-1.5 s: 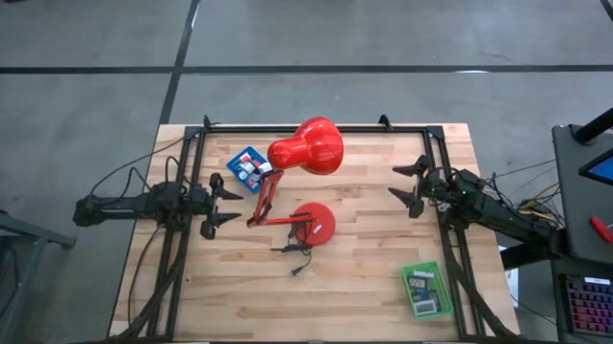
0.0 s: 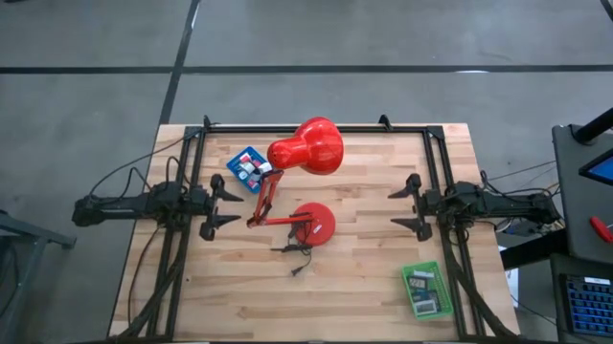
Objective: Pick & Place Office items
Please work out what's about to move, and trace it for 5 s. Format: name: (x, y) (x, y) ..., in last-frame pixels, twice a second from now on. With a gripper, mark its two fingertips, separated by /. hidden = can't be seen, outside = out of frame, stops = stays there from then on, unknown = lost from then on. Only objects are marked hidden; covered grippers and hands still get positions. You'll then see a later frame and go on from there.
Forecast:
robot's right gripper: (390, 220)/(386, 198) (390, 221)/(386, 200) (385, 224)/(381, 204) (385, 223)/(381, 203) (386, 221)/(381, 201) (385, 222)/(381, 201) (391, 206)/(390, 186) (398, 200)/(398, 177) (399, 199)/(399, 176) (398, 199)/(398, 177) (396, 205)/(396, 183)

